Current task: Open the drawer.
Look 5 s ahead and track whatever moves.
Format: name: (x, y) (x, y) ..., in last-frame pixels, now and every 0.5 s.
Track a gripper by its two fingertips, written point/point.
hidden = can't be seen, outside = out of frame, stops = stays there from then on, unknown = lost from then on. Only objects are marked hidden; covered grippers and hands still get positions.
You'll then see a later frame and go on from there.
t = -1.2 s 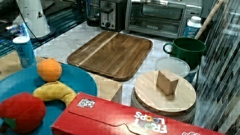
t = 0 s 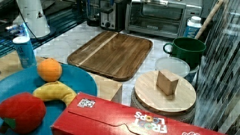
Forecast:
wooden drawer with black handle: (59, 101) (59, 101) (59, 101) (59, 101) (59, 101) (59, 101) (59, 101) (59, 101) (59, 101) (59, 101) (70, 89)
black robot gripper: (96, 9)/(112, 5) (91, 25)/(106, 20) (86, 41)/(101, 35) (75, 50)/(93, 43) (77, 62)/(94, 53) (77, 70)/(93, 61) (75, 75)/(90, 66) (74, 75)/(91, 66) (73, 75)/(91, 66) (74, 75)/(95, 67) (87, 67)/(106, 60)

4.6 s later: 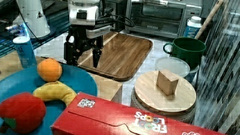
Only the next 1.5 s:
wooden drawer with black handle: (59, 101) (72, 85) (85, 70) (90, 64)
black robot gripper: (74, 75)/(95, 67) (91, 65)/(108, 58) (108, 54)/(121, 48) (108, 50)/(122, 45)

